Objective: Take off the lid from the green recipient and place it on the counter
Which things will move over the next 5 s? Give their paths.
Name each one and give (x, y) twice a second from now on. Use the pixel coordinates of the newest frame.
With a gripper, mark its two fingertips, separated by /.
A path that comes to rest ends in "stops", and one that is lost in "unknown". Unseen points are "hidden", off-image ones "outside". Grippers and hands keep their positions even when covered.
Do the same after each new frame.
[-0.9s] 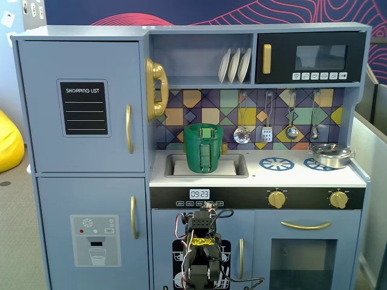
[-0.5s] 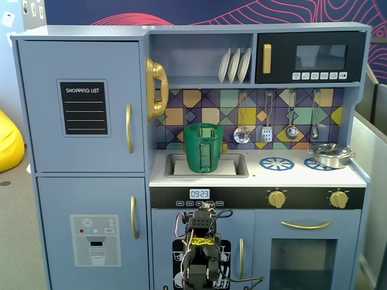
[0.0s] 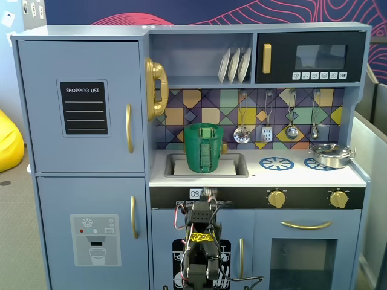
green round lid: (204, 131) (204, 131) (204, 131) (204, 131) (204, 131) (204, 131) (204, 131) (204, 131) (214, 128) (227, 123) (243, 133)
black robot gripper: (203, 217)/(207, 217) (199, 176)/(204, 176) (195, 162)/(206, 163) (192, 148)/(208, 150) (188, 134)/(210, 137) (189, 134)/(210, 135) (193, 130)/(211, 131) (200, 130)/(211, 130) (209, 127)/(219, 128) (219, 123)/(229, 125) (234, 132)/(244, 134)

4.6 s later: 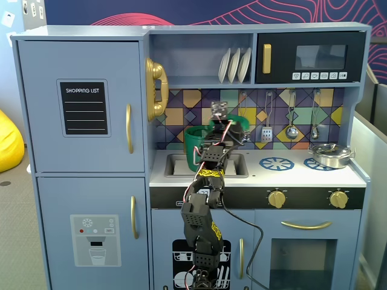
green round lid: (230, 123) (247, 136) (263, 149) (280, 162) (277, 164) (275, 164) stops
black robot gripper: (221, 123)/(231, 124) (237, 135)/(247, 137) (253, 147)/(262, 149) (269, 159)/(278, 162) (265, 162)/(275, 164) (262, 162)/(274, 166) (251, 160)/(267, 164) (237, 165)/(250, 169) (222, 189)/(232, 191) (207, 213)/(213, 214) (202, 231)/(207, 231)

